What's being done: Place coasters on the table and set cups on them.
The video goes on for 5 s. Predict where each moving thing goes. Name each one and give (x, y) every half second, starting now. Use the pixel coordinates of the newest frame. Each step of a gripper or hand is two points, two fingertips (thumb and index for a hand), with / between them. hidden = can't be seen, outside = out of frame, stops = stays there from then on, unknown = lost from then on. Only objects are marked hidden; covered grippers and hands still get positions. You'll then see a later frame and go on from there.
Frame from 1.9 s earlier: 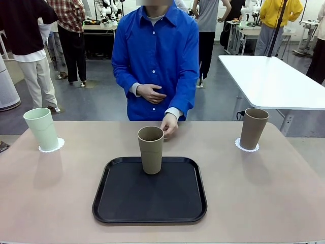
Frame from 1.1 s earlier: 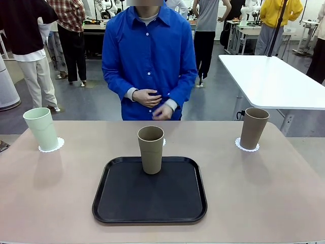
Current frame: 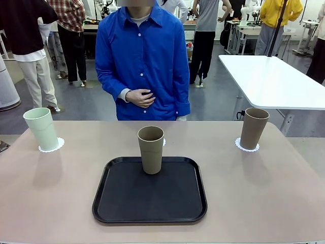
hand on the left: (150, 90)/(153, 94) (147, 106)/(149, 109) (127, 125)/(125, 132) stops
robot's right gripper: outside outside outside (316, 89)/(313, 80) (261, 103)/(249, 104) (239, 120)/(228, 127) (230, 134)/(220, 142) (231, 130)/(222, 138) (220, 126)/(212, 133) (199, 125)/(196, 135) (189, 140)/(191, 154)

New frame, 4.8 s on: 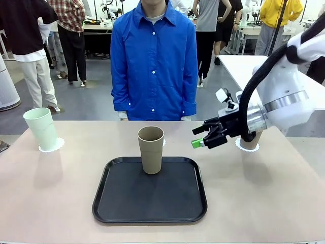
robot's right gripper: (193, 134)/(192, 146) (185, 142)/(188, 157) (185, 142)/(188, 156) (179, 130)/(180, 144) (172, 134)/(173, 148) (168, 136)/(169, 150) (164, 140)/(164, 154) (160, 145)/(161, 159) (157, 146)/(158, 160) (152, 146)/(153, 161) (148, 150)/(148, 161)

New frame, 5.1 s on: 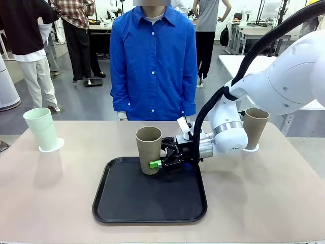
brown plastic cup: (149, 150) (149, 149) (149, 136) (150, 125) (151, 108) (150, 102) (156, 99) (159, 98) (157, 100) (156, 102) (153, 106)
robot's right gripper: (146, 152)/(148, 162) (147, 151)/(149, 165) (147, 139)/(148, 151) (149, 124)/(150, 137) (152, 112)/(151, 122) (149, 105)/(147, 113) (156, 101)/(154, 108) (159, 102)/(158, 109) (157, 102)/(157, 109) (156, 104)/(157, 111) (152, 107)/(156, 116)

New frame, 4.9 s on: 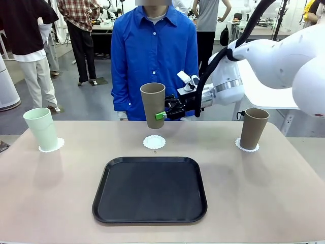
brown plastic cup: (153, 105) (153, 110) (153, 114) (153, 117) (153, 121) (153, 125) stops
robot's right gripper: (152, 107)/(156, 116) (153, 110)/(157, 119) (150, 116)/(155, 124) (150, 117)/(154, 126) (149, 121)/(154, 129) (150, 126)/(155, 134) (151, 126)/(157, 135) (151, 125)/(157, 134) (151, 123)/(158, 132) (153, 125)/(161, 132) (157, 120)/(165, 128)

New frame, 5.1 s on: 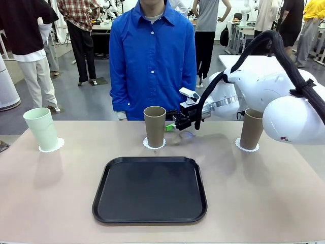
robot's right gripper: (158, 120)/(166, 128) (164, 112)/(171, 120) (180, 98)/(183, 105) (186, 95)/(180, 100) (180, 116)/(166, 121) (188, 124)/(173, 132) (186, 123)/(171, 130) (186, 123)/(171, 130) (219, 120)/(201, 124) (277, 132)/(253, 130) (299, 137)/(270, 134)

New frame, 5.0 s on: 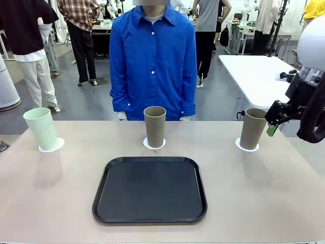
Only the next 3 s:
robot's right gripper: (299, 137)/(270, 134) (301, 140)/(274, 139) outside outside outside stops

